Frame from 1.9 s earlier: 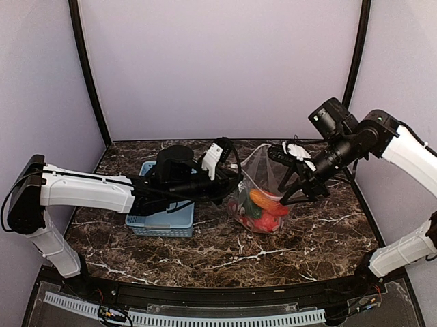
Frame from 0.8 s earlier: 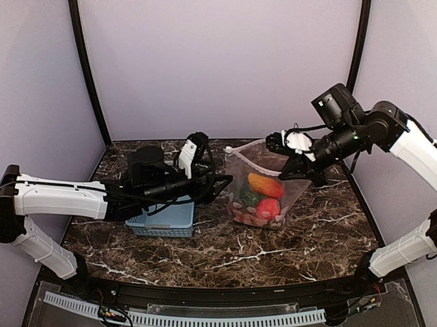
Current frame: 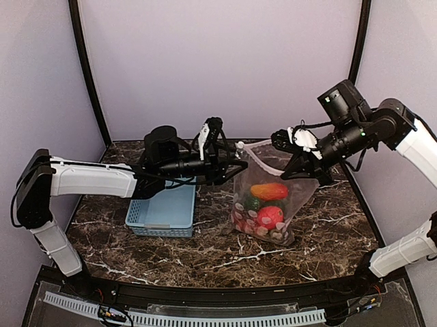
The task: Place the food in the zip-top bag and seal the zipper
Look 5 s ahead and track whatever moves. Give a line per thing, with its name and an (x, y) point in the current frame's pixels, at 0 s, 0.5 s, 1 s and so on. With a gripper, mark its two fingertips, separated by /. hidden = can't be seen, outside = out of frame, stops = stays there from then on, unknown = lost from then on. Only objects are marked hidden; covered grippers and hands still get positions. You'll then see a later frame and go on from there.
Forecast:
clear zip-top bag of toy food: (271, 192) (272, 192) (272, 192) (270, 190) (264, 188) (261, 191) (261, 194) (261, 195) (259, 199) (254, 192) (251, 191)
robot's left gripper: (240, 153)/(246, 165) (244, 155)/(245, 160) (247, 152)/(247, 154) (240, 156)/(240, 156) (228, 156)/(229, 156) (227, 161)/(227, 161) (228, 165)/(229, 165) (228, 166)/(228, 166) (226, 170)/(226, 170) (216, 162)/(216, 162) (211, 165)/(211, 165)
robot's right gripper: (282, 177)/(282, 177) (281, 177)/(281, 176) (282, 176)/(282, 175) (290, 164)/(290, 163) (286, 151)/(286, 144) (245, 147)/(245, 140) (225, 160)/(225, 153) (225, 159)/(225, 157) (232, 163)/(232, 161) (261, 154)/(261, 152) (285, 154)/(285, 153)

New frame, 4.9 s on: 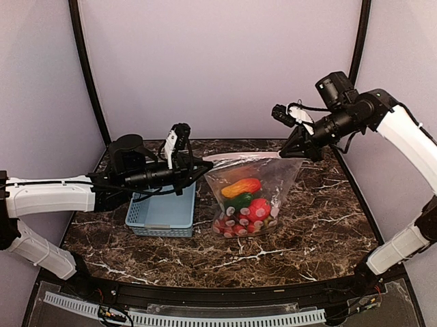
clear zip-top bag of toy food: (251, 191) (250, 192) (249, 192) (249, 191) (254, 198) (263, 225) (260, 205) (259, 175) (257, 147) (248, 164) (243, 182)
robot's left gripper: (211, 164)/(211, 164) (210, 166)/(210, 166) (209, 166)/(209, 167) (208, 165)/(208, 165) (216, 174)/(217, 175) (227, 216)/(227, 217) (235, 180)/(235, 180) (240, 132)/(240, 132) (243, 107)/(243, 107) (225, 167)/(225, 167) (212, 173)/(220, 190)
robot's right gripper: (282, 154)/(282, 152) (293, 156)/(293, 154) (295, 156)/(295, 154) (297, 156)/(297, 154) (297, 152)/(299, 143) (305, 138)/(307, 127) (306, 127)/(311, 120) (331, 132)/(339, 130) (333, 130)/(341, 127) (330, 137)/(337, 132) (327, 146)/(333, 140)

